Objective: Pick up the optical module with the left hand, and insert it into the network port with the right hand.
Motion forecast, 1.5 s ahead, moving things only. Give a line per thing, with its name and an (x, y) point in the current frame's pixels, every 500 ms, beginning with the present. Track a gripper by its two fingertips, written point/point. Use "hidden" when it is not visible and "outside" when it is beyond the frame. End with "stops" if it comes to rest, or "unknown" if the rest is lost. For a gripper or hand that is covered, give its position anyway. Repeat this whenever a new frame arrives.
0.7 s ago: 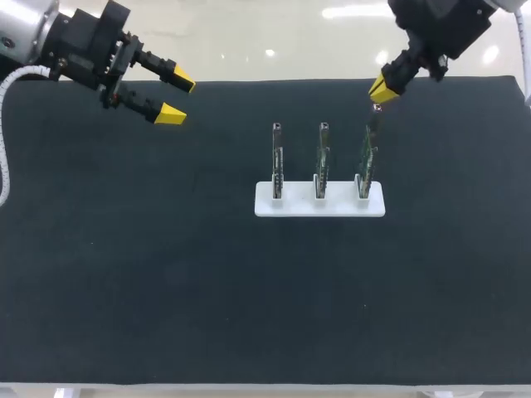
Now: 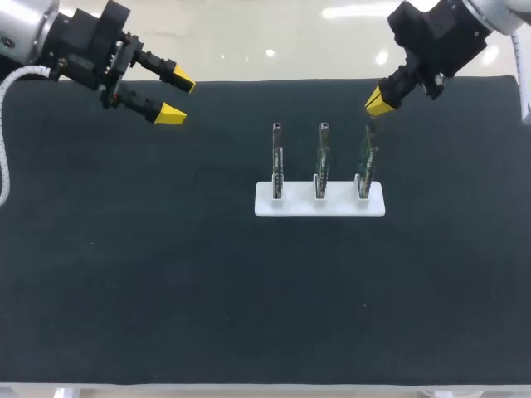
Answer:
slim metal optical module: (373, 131) (369, 142) stops
robot's right gripper: (370, 113)/(370, 112) (367, 122)/(366, 122) (366, 125)/(366, 125) (369, 108)/(369, 108)

